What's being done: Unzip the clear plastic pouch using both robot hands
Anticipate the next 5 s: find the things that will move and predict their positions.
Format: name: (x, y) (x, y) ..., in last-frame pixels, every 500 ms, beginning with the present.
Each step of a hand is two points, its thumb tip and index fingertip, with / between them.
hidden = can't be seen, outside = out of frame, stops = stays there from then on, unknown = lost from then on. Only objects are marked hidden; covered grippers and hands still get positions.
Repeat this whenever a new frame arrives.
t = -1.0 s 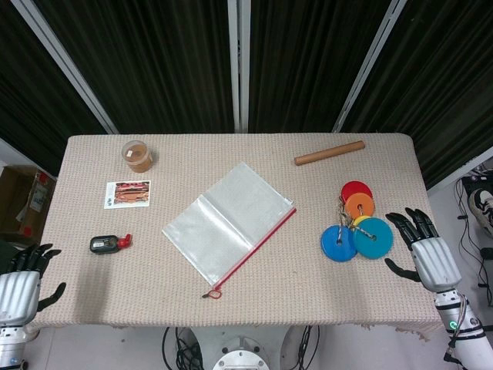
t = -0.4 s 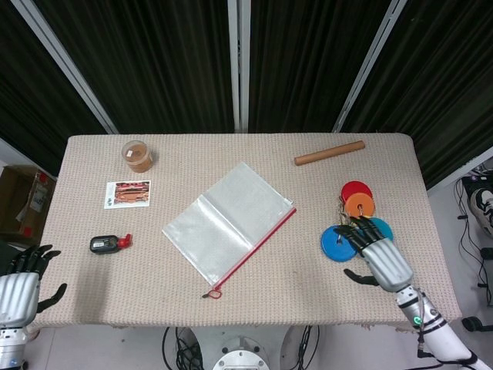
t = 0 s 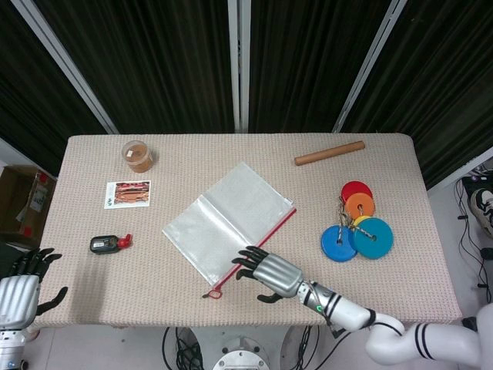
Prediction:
clear plastic pouch with red zipper: (229, 223) (229, 223) (229, 223) (229, 223) (229, 218) (230, 213) stops
left robot hand: (66, 288)/(62, 255) (67, 288)/(63, 254) (69, 288)/(65, 255) (76, 286)/(73, 253) (121, 274)/(122, 240) (174, 264)/(181, 235) (201, 256)/(203, 238) (208, 250)/(205, 240) (207, 248)/(205, 242) (204, 248)/(202, 242) (200, 246)/(198, 240)
right robot hand: (258, 297)/(237, 277) (216, 294)/(201, 283) (214, 292)/(210, 288) (212, 292)/(208, 288) (210, 275)/(207, 272) (209, 254)/(206, 250) (206, 246)/(203, 242) (205, 244)/(201, 239) (211, 243)/(207, 238) (224, 241)/(220, 237) (232, 240)/(230, 235)

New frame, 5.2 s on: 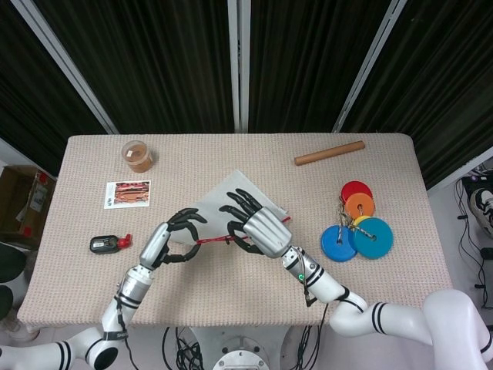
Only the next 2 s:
clear plastic pouch with red zipper: (229, 214) (227, 214) (237, 211) (240, 209) (238, 207)
left robot hand: (199, 244)/(196, 239) (192, 239)/(190, 234) (185, 234)/(183, 230) (182, 230)/(179, 227) (180, 229)/(177, 225)
right robot hand: (235, 239)/(233, 234) (248, 235)/(246, 230) (288, 229)/(286, 224) (316, 226)/(314, 222) (324, 227)/(323, 222)

